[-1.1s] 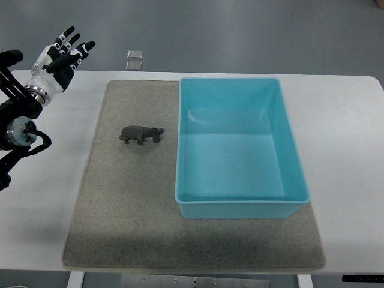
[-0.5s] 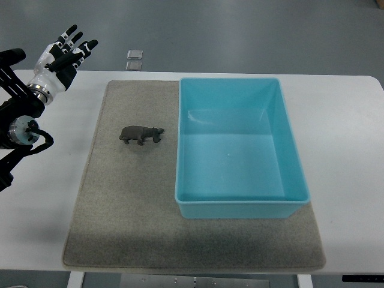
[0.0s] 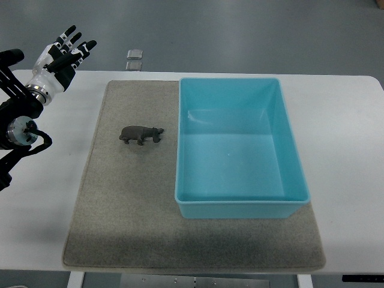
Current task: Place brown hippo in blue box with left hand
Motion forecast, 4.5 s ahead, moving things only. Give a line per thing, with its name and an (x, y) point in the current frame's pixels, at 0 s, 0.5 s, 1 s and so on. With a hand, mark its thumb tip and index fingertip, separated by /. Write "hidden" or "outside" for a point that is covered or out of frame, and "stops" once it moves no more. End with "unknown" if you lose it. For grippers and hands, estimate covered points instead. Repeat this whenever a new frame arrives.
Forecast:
black and white robot hand: (95, 43)/(75, 26) (97, 44)/(78, 26) (100, 47)/(81, 28) (121, 74)/(105, 38) (126, 97)/(122, 52) (124, 118)/(133, 67) (117, 137)/(136, 88) (118, 145)/(140, 103) (121, 146)/(143, 109) (122, 145)/(142, 112)

